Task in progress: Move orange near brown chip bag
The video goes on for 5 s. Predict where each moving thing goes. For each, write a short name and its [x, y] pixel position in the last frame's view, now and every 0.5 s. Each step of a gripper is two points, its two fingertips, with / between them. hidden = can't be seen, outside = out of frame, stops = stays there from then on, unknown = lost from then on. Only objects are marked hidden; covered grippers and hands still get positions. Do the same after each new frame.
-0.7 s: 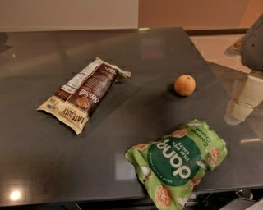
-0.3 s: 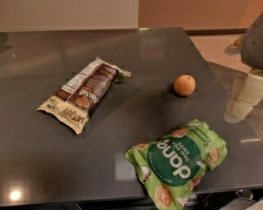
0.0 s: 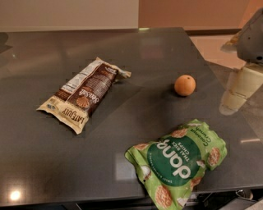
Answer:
orange: [185, 85] [185, 85] [185, 85] [185, 85] [185, 85] [185, 85] [180, 84] [173, 83] [166, 82] [149, 84] [136, 89]
robot gripper: [225, 112]/[222, 49] [214, 102]/[213, 48] [204, 98]/[204, 51] [195, 97]/[196, 56] [190, 98]/[191, 59] [187, 100]/[187, 66] [180, 98]/[181, 70] [173, 94]/[173, 72] [166, 90]/[166, 74] [148, 93]/[149, 77] [135, 98]/[136, 81]

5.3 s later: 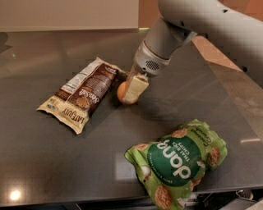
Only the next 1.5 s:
orange: [128, 93] [120, 96] [115, 98] [114, 99]
robot gripper: [127, 102]/[129, 84] [118, 106]/[122, 88] [113, 108]/[116, 90] [112, 108]/[115, 91]

